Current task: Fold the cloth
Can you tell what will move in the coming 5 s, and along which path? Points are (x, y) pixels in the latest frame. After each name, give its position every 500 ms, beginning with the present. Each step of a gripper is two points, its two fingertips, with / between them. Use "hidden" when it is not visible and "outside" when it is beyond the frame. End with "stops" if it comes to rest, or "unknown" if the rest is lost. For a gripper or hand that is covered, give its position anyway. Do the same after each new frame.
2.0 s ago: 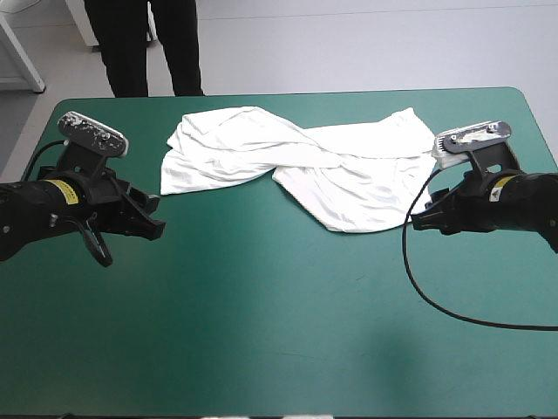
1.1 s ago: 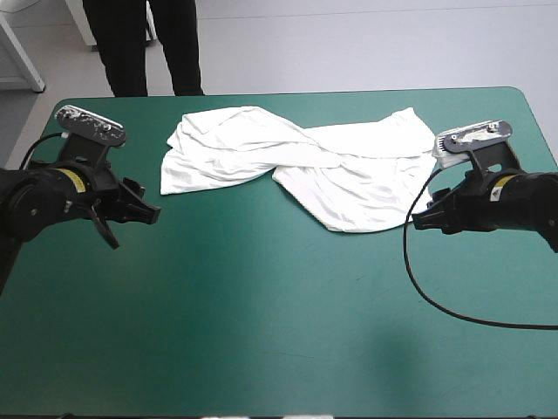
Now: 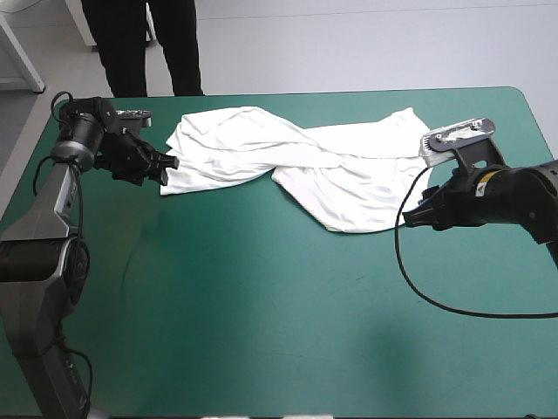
white T-shirt: (307, 162) (307, 162) (307, 162) (307, 162) (308, 163) (311, 163) (313, 164) (315, 165) (317, 167) (302, 224) (308, 289)
left gripper: (140, 184)/(164, 184) (153, 175)/(177, 176) (160, 184)/(183, 186) (162, 186)/(181, 187) (179, 190)/(185, 191) (195, 196)/(200, 198) (195, 192)/(200, 193) (173, 168)/(178, 167) (151, 144)/(156, 141) outside (52, 136)/(57, 127)
right gripper: (438, 228)/(424, 194) (433, 228)/(418, 194) (430, 228)/(415, 193) (427, 226)/(412, 192) (427, 216)/(409, 193) (449, 205)/(422, 200) (437, 205)/(414, 201) (441, 180)/(426, 176) (444, 154)/(439, 150) outside (544, 140)/(541, 129)

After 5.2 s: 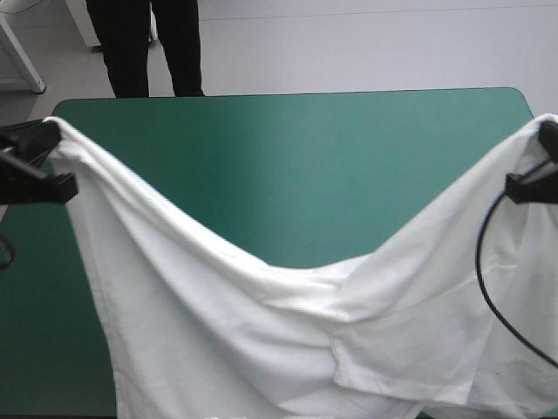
white T-shirt: (314, 310) (313, 273) (305, 254) (305, 253) (305, 253) (305, 253) (320, 250) (337, 246) (353, 241) (366, 236) (375, 232)
left gripper: (52, 136)/(57, 127) (126, 142)/(131, 137) (173, 172)/(178, 172) (166, 173)/(188, 176) (181, 142)/(192, 112) (205, 158)/(218, 128) (203, 161)/(216, 129) (196, 161)/(208, 127) (191, 161)/(202, 126) (189, 161)/(199, 125) (185, 161)/(196, 124)
right gripper: (544, 140)/(541, 129) (458, 141)/(453, 135) (405, 168)/(399, 167) (425, 172)/(393, 172) (500, 214)/(459, 212) (502, 252)/(462, 251) (508, 244)/(479, 243) (515, 228)/(500, 227) (521, 210)/(517, 209) (524, 188)/(519, 186) (527, 185)/(522, 183)

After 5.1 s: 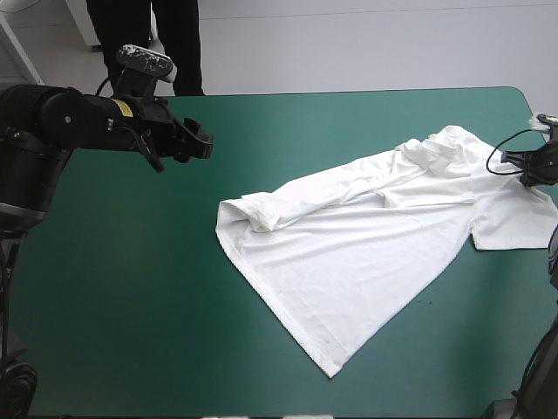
left gripper: (185, 161)/(195, 124) (183, 177)/(196, 145) (181, 192)/(198, 165) (207, 194)/(225, 182) (223, 203)/(241, 197) (230, 220)/(245, 211) (234, 222)/(242, 216) (235, 216)/(240, 214) (236, 215)/(241, 212) stops
right gripper: (527, 185)/(522, 183) (514, 182)/(499, 177) (496, 180)/(473, 173) (439, 223)/(419, 203) (408, 246)/(390, 219) (407, 247)/(389, 218) (384, 297)/(362, 270) (364, 348)/(340, 328) (345, 376)/(321, 361) (333, 375)/(311, 366) (332, 362)/(320, 358)

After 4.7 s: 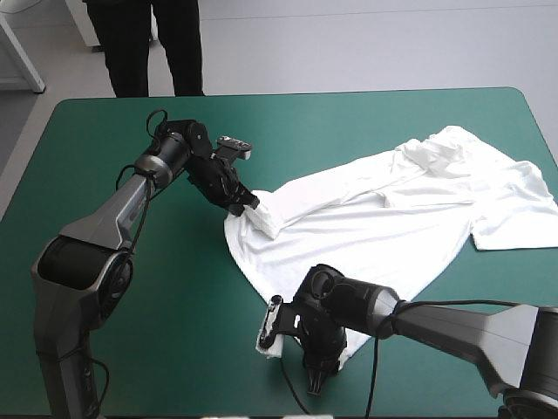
white T-shirt: (377, 231) (377, 230) (387, 209) (355, 167) (301, 144) (284, 192) (292, 212) (297, 230) (296, 259) (295, 269) (295, 270)
left gripper: (236, 215)/(242, 212) (236, 210)/(241, 208) (215, 179)/(220, 175) (150, 103)/(154, 95) (66, 40)/(70, 26) outside (166, 40)/(170, 32) (193, 62)/(198, 57) (219, 116)/(223, 113) (211, 134)/(225, 131) (185, 158)/(202, 155)
right gripper: (331, 372)/(310, 364) (332, 358)/(324, 355) (364, 296)/(360, 292) (468, 139)/(464, 132) outside outside (432, 42)/(428, 37) (421, 83)/(417, 78) (404, 139)/(400, 136) (400, 156)/(387, 146) (412, 206)/(394, 197)

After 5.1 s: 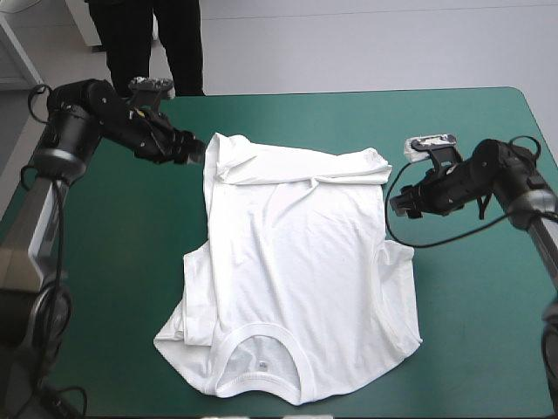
white T-shirt: (295, 270) (295, 270) (295, 270) (295, 270) (295, 270) (295, 270) (295, 270) (292, 253) (281, 198) (286, 198) (305, 237)
left gripper: (180, 162)/(198, 160) (161, 286)/(176, 264) (158, 334)/(172, 315) (164, 336)/(180, 333) (160, 341)/(173, 341) (167, 340)/(171, 340) (169, 340)/(174, 340) (153, 301)/(157, 299) (88, 175)/(92, 168) (22, 101)/(26, 91) outside
right gripper: (414, 216)/(396, 208) (423, 278)/(406, 255) (429, 305)/(413, 275) (434, 310)/(418, 279) (439, 331)/(423, 303) (428, 339)/(413, 328) (408, 349)/(399, 341) (432, 301)/(428, 298) (487, 175)/(483, 167) outside outside

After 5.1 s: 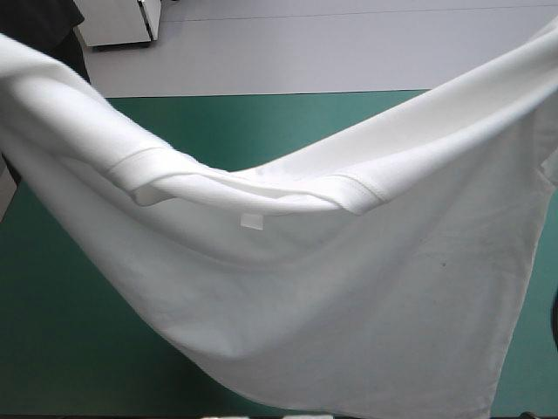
white T-shirt: (310, 244) (309, 235) (316, 242) (317, 256) stops
left gripper: outside (143, 44)/(147, 37) (202, 78)/(207, 74) (225, 128)/(229, 126) (219, 136)/(229, 133) (200, 163)/(215, 160) (168, 216)/(186, 213) (148, 334)/(165, 334) (157, 327)/(171, 329) (153, 330)/(165, 331) (159, 329)/(164, 330)
right gripper: outside (459, 64)/(455, 57) (428, 88)/(424, 84) (416, 136)/(412, 133) (422, 144)/(409, 141) (429, 172)/(412, 168) (438, 228)/(418, 219) (454, 341)/(436, 308) (460, 344)/(441, 311) (464, 362)/(444, 330) (450, 365)/(433, 343)

